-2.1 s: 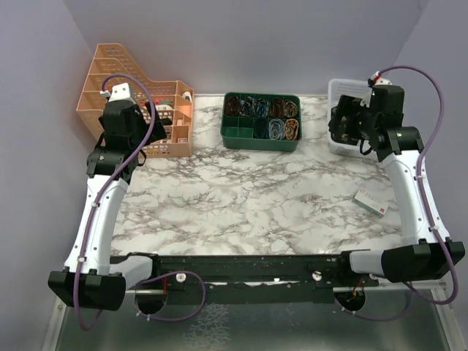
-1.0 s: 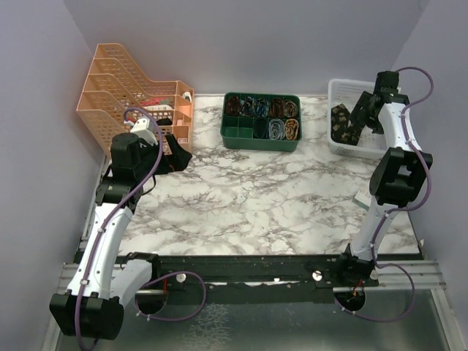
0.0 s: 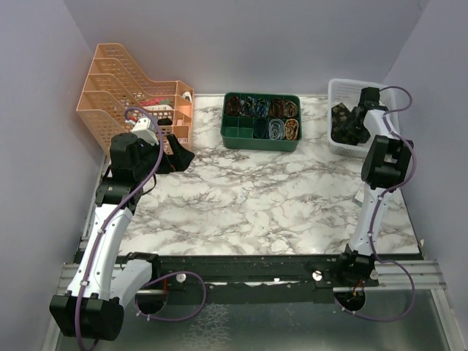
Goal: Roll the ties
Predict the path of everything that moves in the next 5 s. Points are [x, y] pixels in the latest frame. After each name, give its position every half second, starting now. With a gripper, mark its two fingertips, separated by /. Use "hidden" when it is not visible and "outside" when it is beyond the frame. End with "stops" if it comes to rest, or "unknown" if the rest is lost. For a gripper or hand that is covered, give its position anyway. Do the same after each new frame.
dark floral tie: [346, 127] [347, 123] [350, 119] [353, 102] [322, 95] [248, 174] [227, 215] [227, 212] [227, 212] [230, 210] [265, 194]
robot's left gripper: [171, 155]/[193, 154] [171, 156]/[193, 155] [171, 157]/[193, 156] [171, 158]/[194, 156] [171, 158]/[193, 155] [136, 157]/[161, 144] [122, 163]/[148, 148] [131, 166]/[157, 153] [138, 165]/[163, 153] [139, 165]/[164, 154] [145, 163]/[170, 154]
robot's right gripper: [345, 135]/[358, 142] [351, 132]/[354, 133] [359, 109]/[361, 110] [361, 68]/[362, 69] [326, 70]/[327, 70] [231, 163]/[231, 162] [205, 198]/[218, 190] [252, 200]/[272, 195] [266, 226]/[283, 226] [277, 221]/[277, 221] [340, 185]/[344, 187]

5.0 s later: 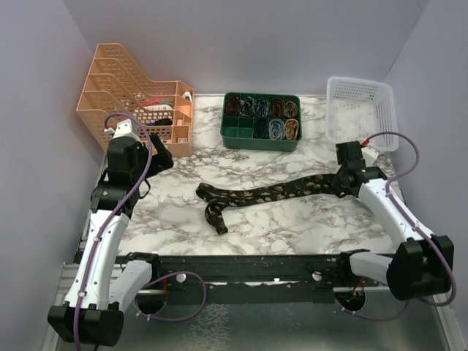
robot's left gripper: [144, 163]/[169, 153] [156, 171]/[180, 164] [159, 171]/[182, 165] [160, 171]/[183, 165] [160, 171]/[183, 165] [161, 171]/[184, 165] [162, 171]/[185, 165] [162, 170]/[185, 164] [165, 171]/[188, 165] [175, 188]/[194, 181] [198, 219]/[216, 211]
robot's right gripper: [340, 185]/[344, 187] [319, 171]/[333, 177] [299, 189]/[308, 193] [299, 189]/[304, 191] [303, 189]/[303, 189] [311, 187]/[315, 189] [297, 187]/[304, 190] [301, 185]/[302, 185] [321, 182]/[321, 182] [324, 184]/[334, 186] [276, 176]/[286, 175]

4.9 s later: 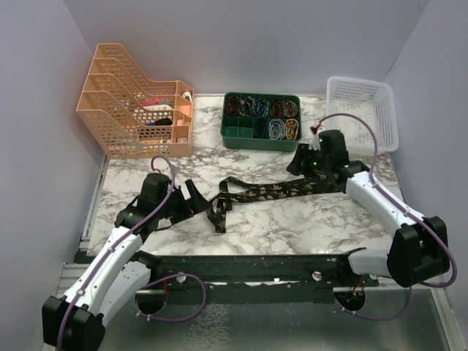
dark floral tie: [271, 192] [271, 192] [271, 192] [268, 191] [261, 188] [254, 188] [250, 190] stops
robot's left gripper: [194, 214]/[211, 205] [208, 234]/[224, 228] [215, 232]/[224, 229] [215, 223]/[215, 223] [194, 187]/[194, 187] [168, 182]/[185, 189] [146, 175]/[174, 174] [162, 186]/[187, 181] [158, 187]/[180, 179] [156, 193]/[178, 183] [158, 198]/[176, 185]
robot's right gripper: [288, 169]/[299, 170] [257, 188]/[265, 185] [263, 182]/[272, 180] [285, 167]/[297, 168] [277, 180]/[288, 180] [269, 187]/[279, 188] [271, 181]/[283, 182] [314, 180]/[327, 186] [316, 191]/[326, 196] [320, 190]/[320, 190] [328, 187]/[328, 187]

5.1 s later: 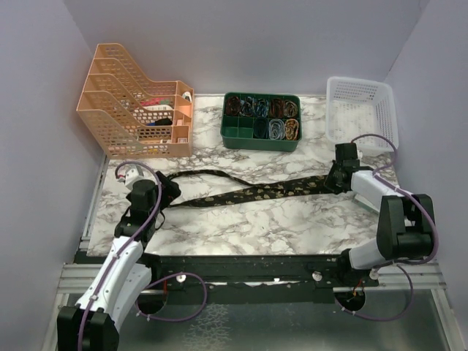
dark floral tie: [249, 191] [249, 191] [249, 191] [249, 191] [249, 191] [248, 192] [246, 194] [245, 198] stops
robot's left gripper: [158, 197]/[175, 184] [157, 198]/[170, 187] [155, 199]/[165, 189] [158, 198]/[164, 193] [161, 189]/[161, 189] [152, 185]/[152, 185] [145, 177]/[147, 175] [133, 182]/[143, 167] [140, 201]/[152, 185] [146, 208]/[157, 190] [148, 215]/[158, 199]
robot's right gripper: [331, 187]/[331, 187] [312, 162]/[323, 167] [225, 163]/[234, 157] [199, 166]/[208, 157] [203, 175]/[206, 170] [197, 186]/[199, 183] [200, 198]/[203, 193] [201, 206]/[204, 203] [206, 212]/[206, 211] [205, 213]/[206, 212] [204, 218]/[205, 215]

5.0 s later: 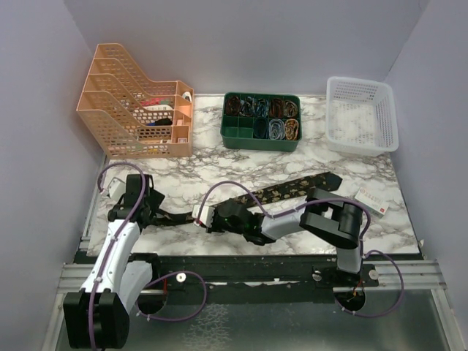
dark floral tie: [247, 200] [247, 200] [247, 200] [247, 200] [247, 200] [247, 200] [250, 194] [252, 187] [254, 182] stops
robot's left gripper: [148, 215]/[158, 199] [152, 219]/[156, 212] [150, 217]/[155, 205] [138, 207]/[145, 190] [137, 200]/[146, 184] [136, 194]/[151, 175] [133, 192]/[151, 173] [137, 190]/[155, 172] [152, 194]/[170, 178] [154, 193]/[170, 178] [156, 189]/[164, 181]
robot's right gripper: [204, 217]/[205, 215] [205, 215]/[208, 206] [233, 182]/[244, 172] [287, 180]/[296, 181] [294, 188]/[303, 189] [241, 209]/[249, 206] [207, 226]/[214, 221] [211, 197]/[220, 194] [224, 184]/[235, 178] [216, 180]/[225, 176] [204, 173]/[211, 170]

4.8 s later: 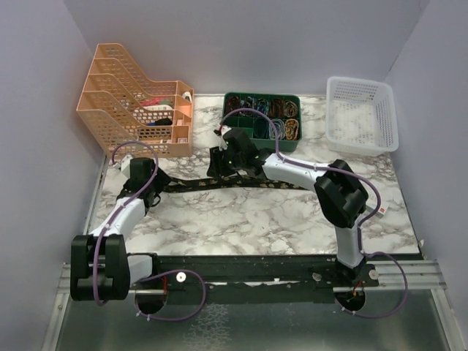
robot's left gripper: [152, 191]/[166, 178] [158, 191]/[162, 187] [159, 190]/[162, 188] [161, 190]/[164, 187] [158, 186]/[161, 183] [151, 190]/[163, 181] [144, 192]/[162, 177] [146, 192]/[165, 179] [147, 192]/[165, 181] [145, 188]/[163, 176] [149, 191]/[167, 179]
robot's right gripper: [208, 175]/[215, 172] [196, 171]/[203, 169] [188, 183]/[191, 181] [192, 188]/[194, 187] [186, 174]/[194, 171] [185, 176]/[191, 173] [188, 183]/[193, 180] [188, 184]/[194, 180] [191, 169]/[195, 167] [214, 163]/[219, 161] [246, 154]/[252, 153]

